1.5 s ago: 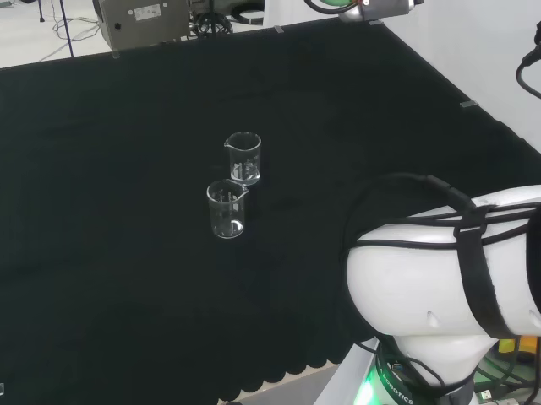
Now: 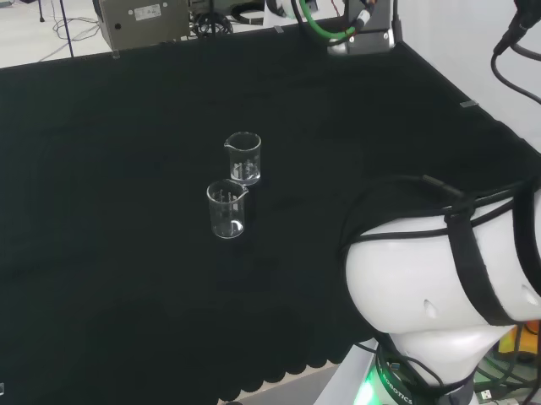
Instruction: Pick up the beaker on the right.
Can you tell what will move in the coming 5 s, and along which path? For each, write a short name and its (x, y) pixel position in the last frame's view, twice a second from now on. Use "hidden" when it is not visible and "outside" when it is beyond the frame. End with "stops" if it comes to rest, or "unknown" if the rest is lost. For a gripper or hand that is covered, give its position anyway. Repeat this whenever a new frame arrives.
robot's hand: outside (281, 27) (285, 98) (278, 95) (262, 115) (255, 135) (252, 137) (245, 142) (239, 143) (243, 147) (240, 150)

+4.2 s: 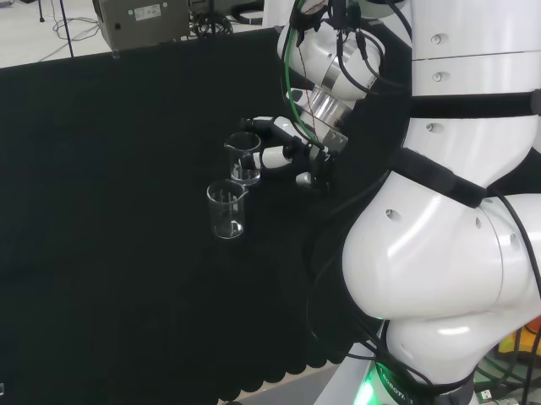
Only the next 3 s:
clear glass beaker: (244, 159) (244, 159) (244, 159) (242, 159) (242, 159) (242, 154) (248, 134)
robot's hand: (240, 142) (241, 149) (234, 147) (230, 151) (231, 150) (231, 149) (238, 118)

